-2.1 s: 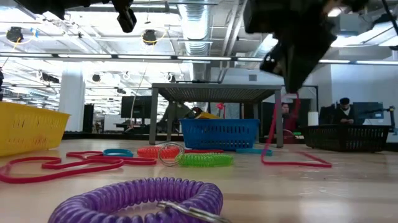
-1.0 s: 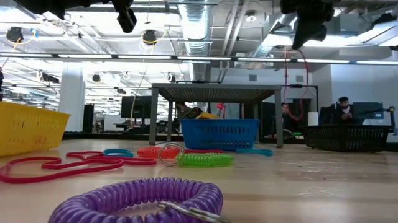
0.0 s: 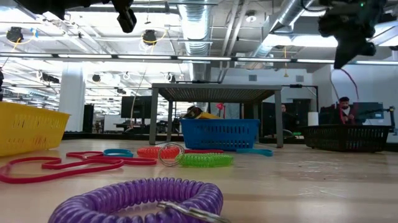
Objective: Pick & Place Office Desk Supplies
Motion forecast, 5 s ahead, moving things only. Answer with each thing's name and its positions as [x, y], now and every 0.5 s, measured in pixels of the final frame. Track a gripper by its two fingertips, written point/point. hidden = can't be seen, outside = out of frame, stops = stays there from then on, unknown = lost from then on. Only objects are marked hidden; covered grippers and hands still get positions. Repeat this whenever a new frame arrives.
red rubber band: [345, 103] [344, 116] [348, 119] [351, 133] [351, 143] stops
robot's left gripper: outside outside outside outside outside outside outside [167, 7]/outside [179, 80]/[177, 69] [199, 127]/[198, 123] [199, 125]/[198, 116]
robot's right gripper: [336, 68]/[336, 68] [334, 91]/[334, 91] [337, 98]/[337, 98] [335, 97]/[336, 98] [324, 94]/[332, 103] [285, 22]/[285, 32] [257, 2]/[255, 11] outside outside outside outside

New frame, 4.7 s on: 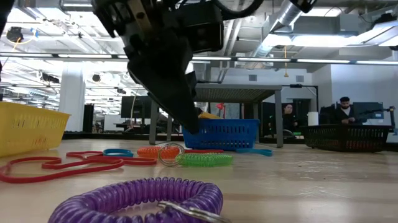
green coil keychain: [200, 159] [200, 159] [201, 156] [201, 154] [195, 97] hidden hidden hidden hidden [39, 136] [39, 136]
robot's left gripper: [199, 129]/[198, 124] [201, 129]/[201, 120] [200, 159]/[199, 156] [195, 165]/[196, 165] [199, 97]/[199, 96] [107, 41]/[107, 41] outside [12, 101]/[16, 99] outside [27, 81]/[41, 65] [114, 63]/[110, 42]

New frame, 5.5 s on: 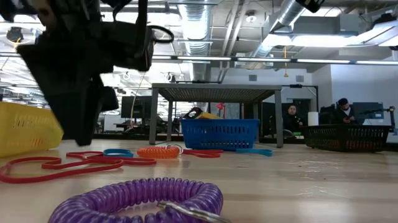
red rubber band: [109, 158] [109, 158] [111, 158] [112, 158] [136, 111] [165, 57] [184, 14] [184, 5] [189, 4] [194, 2] [230, 5]
robot's left gripper: [85, 142]/[76, 131] [102, 147]/[94, 140] [114, 158]/[107, 159] [112, 161]/[111, 161] [154, 97]/[154, 97] [184, 24]/[184, 24] outside outside outside outside outside

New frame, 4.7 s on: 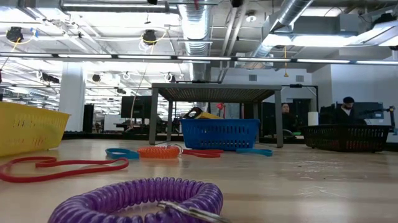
red rubber band: [197, 1] [253, 7] [310, 12] [335, 51] [352, 97] [349, 113] [343, 120] [342, 127] [342, 133] [343, 139] [343, 140]
robot's left gripper: outside outside outside outside [163, 4]/outside [163, 5]/outside [163, 5]/outside [148, 20]/[144, 4] [145, 34]/[140, 20] [143, 111]/[134, 106] [162, 115]/[150, 112]
robot's right gripper: outside outside outside [325, 49]/[325, 49] [340, 83]/[340, 83] [338, 94]/[341, 95] [334, 100]/[349, 106] [338, 109]/[349, 111] [323, 95]/[330, 99] [290, 6]/[291, 17] outside/[284, 4]

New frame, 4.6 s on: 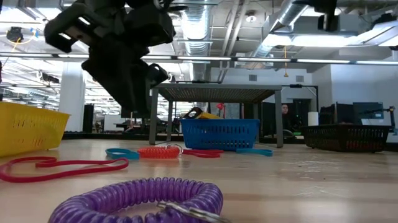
orange coil keychain: [159, 152] [158, 151] [157, 150] [167, 129] [178, 112] [168, 137] [155, 152] [150, 152] [150, 152] [155, 152] [156, 144]
blue rubber band: [123, 154] [126, 151] [130, 149] [143, 124] [155, 105] [144, 133] [124, 152] [116, 155] stops
robot's left gripper: [145, 113]/[134, 109] [158, 130]/[146, 128] [151, 163]/[142, 164] [154, 136]/[154, 136] [182, 80]/[182, 80] [151, 154]/[151, 154] [146, 153]/[143, 150] [158, 142]/[154, 135] [163, 142]/[159, 137] [160, 159]/[156, 157] [158, 155]/[158, 155]
robot's right gripper: outside/[291, 5] outside/[281, 3] outside outside outside outside outside outside outside outside outside

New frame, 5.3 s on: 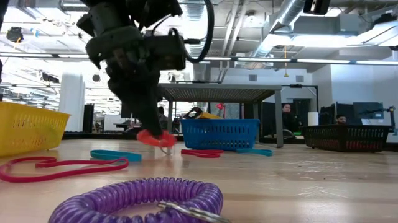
orange coil keychain: [157, 139] [131, 79] hidden hidden hidden [9, 141] stops
robot's left gripper: [160, 134]/[160, 133] [137, 70]/[137, 70] [23, 52]/[22, 52] [6, 107]/[6, 107] [3, 113]/[2, 111] [11, 111]/[6, 94] [108, 43]/[99, 20] [114, 102]/[95, 90] [116, 149]/[90, 149] [132, 146]/[112, 147] [123, 146]/[99, 144]

